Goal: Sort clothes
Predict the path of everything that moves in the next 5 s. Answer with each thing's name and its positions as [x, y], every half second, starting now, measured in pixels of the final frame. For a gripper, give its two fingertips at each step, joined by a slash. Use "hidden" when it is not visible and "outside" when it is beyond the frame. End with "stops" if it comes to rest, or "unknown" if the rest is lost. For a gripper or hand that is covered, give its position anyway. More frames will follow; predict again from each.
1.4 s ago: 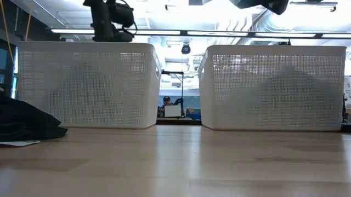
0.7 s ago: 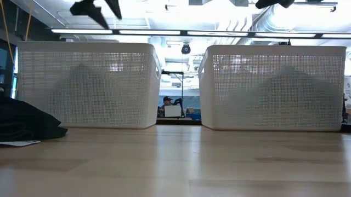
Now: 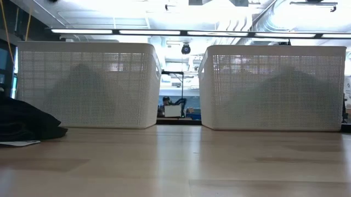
black garment with white tag: [26, 124] [28, 124] [29, 124] [35, 122] [70, 94] [135, 13] hidden hidden hidden hidden hidden
robot's left gripper: outside outside outside outside [64, 57]/[65, 56] [123, 3]/[123, 3] [100, 54]/[103, 55] [104, 35]/[110, 30] outside outside outside

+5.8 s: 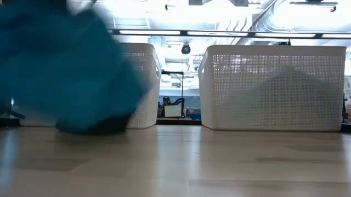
plain black garment: [94, 118] [109, 118] [117, 118] [117, 118] [117, 118] [117, 118] [117, 118] [117, 118] [117, 118] [117, 118] [128, 106]
teal garment: [67, 68] hidden hidden hidden [258, 56] hidden hidden hidden hidden hidden hidden
robot's left gripper: [65, 42]/[66, 38] outside outside outside outside outside outside outside outside [120, 84]/[125, 83] [134, 133]/[144, 135]
robot's right gripper: outside outside outside outside [269, 36]/[271, 36] [263, 74]/[272, 76] [250, 87]/[258, 88] [259, 68]/[268, 69] [264, 24]/[276, 29] outside outside

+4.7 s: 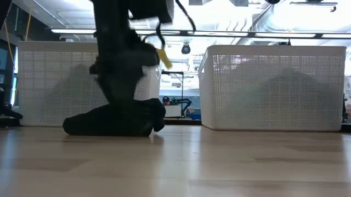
plain black garment: [116, 118] [136, 97] [138, 80] [112, 68] hidden hidden hidden hidden hidden hidden hidden
robot's left gripper: [118, 111]/[126, 113] [135, 138]/[136, 138] outside [115, 23]/[115, 23] [94, 86]/[95, 86] [110, 60]/[115, 55] [117, 2]/outside outside outside outside outside
robot's right gripper: outside outside outside outside/[244, 4] [230, 4]/[239, 22] [226, 9]/[236, 27] outside outside outside outside outside

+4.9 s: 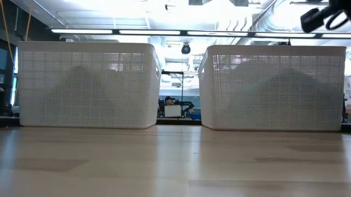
robot's left gripper: outside outside outside outside outside outside [83, 8]/outside [85, 41]/[72, 35] stops
robot's right gripper: outside [306, 32]/[306, 32] [284, 58]/[284, 58] [285, 57]/[285, 57] [285, 57]/[285, 57] [285, 57]/[285, 57] [285, 57]/[285, 57] [285, 57]/[285, 57] [285, 57]/[285, 57] [285, 57]/[285, 57] [286, 38]/[286, 38]

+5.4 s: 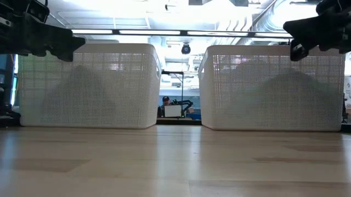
robot's right gripper: [284, 27]/[284, 27] [291, 11]/[291, 11] [290, 24]/[290, 24] [288, 41]/[288, 41] stops

